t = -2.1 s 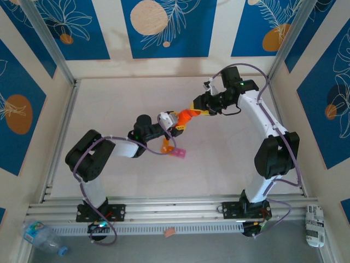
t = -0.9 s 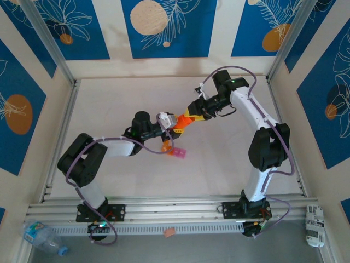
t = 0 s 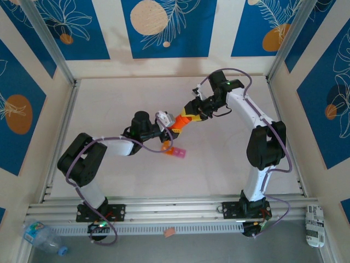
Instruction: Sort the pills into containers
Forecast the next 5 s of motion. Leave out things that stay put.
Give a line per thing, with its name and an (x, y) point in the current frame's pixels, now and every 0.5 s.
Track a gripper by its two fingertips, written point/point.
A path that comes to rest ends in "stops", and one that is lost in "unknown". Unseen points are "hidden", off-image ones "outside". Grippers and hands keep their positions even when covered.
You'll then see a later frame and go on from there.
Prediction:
orange pill bottle: (178, 123) (178, 123) (179, 120) (179, 116) (178, 113) (179, 111) stops
orange bottle cap: (186, 117) (186, 117) (188, 114) (186, 108) (184, 104) (184, 101) (184, 99) (184, 99) (184, 101) stops
robot's left gripper: (178, 121)/(182, 129) (178, 120)/(182, 129) (180, 116)/(184, 125) (180, 114)/(184, 123) (179, 111)/(184, 118) (181, 107)/(185, 114) (181, 107)/(186, 115) (181, 108)/(186, 115) (181, 110)/(186, 117) (180, 111)/(186, 118) (181, 107)/(187, 115)
robot's right gripper: (182, 117)/(187, 119) (180, 116)/(188, 119) (178, 113)/(188, 119) (190, 93)/(200, 102) (197, 91)/(207, 95) (185, 95)/(196, 97) (180, 96)/(190, 96) (180, 98)/(187, 98) (180, 100)/(187, 101) (181, 101)/(188, 104) (182, 96)/(195, 102)

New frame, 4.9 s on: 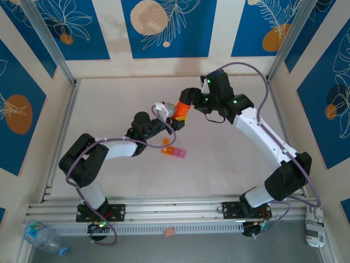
robot's right gripper: (182, 98)/(192, 103) (187, 95)/(201, 98) (183, 100)/(194, 99) (182, 101)/(188, 99) (180, 101)/(188, 101) (180, 101)/(187, 103) (179, 100)/(189, 104) (179, 98)/(194, 102) (182, 93)/(195, 88) (176, 104)/(188, 98) (177, 103)/(185, 99)

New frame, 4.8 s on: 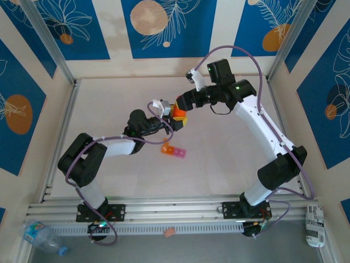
robot's right gripper: (176, 104)/(186, 98) (178, 103)/(184, 99) (176, 104)/(185, 104) (177, 101)/(187, 103) (182, 94)/(197, 95) (180, 101)/(193, 96) (179, 104)/(187, 100) (179, 105)/(186, 102) (178, 106)/(187, 106) (177, 104)/(191, 104) (181, 99)/(198, 95)

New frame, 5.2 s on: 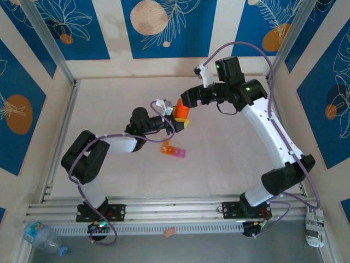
robot's right gripper: (182, 99)/(196, 93) (177, 105)/(189, 98) (178, 106)/(186, 101) (178, 105)/(186, 103) (176, 104)/(185, 104) (174, 95)/(192, 96) (182, 99)/(196, 91) (180, 105)/(192, 98) (181, 105)/(188, 101) (180, 108)/(187, 105) (177, 106)/(185, 105)

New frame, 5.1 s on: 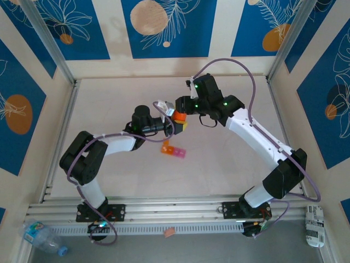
robot's right gripper: (177, 105)/(186, 105) (183, 96)/(198, 97) (184, 100)/(197, 94) (181, 107)/(191, 100) (180, 107)/(190, 101) (182, 106)/(188, 102) (180, 109)/(188, 108) (179, 105)/(188, 104) (187, 98)/(200, 97) (185, 104)/(197, 99) (181, 108)/(190, 104)

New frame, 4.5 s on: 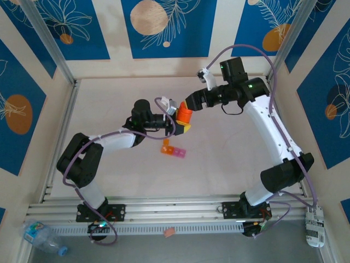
robot's right gripper: (185, 104)/(197, 99) (181, 108)/(190, 104) (182, 108)/(189, 106) (181, 108)/(188, 108) (183, 97)/(196, 99) (191, 92)/(203, 91) (186, 102)/(198, 96) (183, 107)/(192, 103) (183, 107)/(189, 105) (180, 107)/(187, 107) (189, 97)/(202, 100)

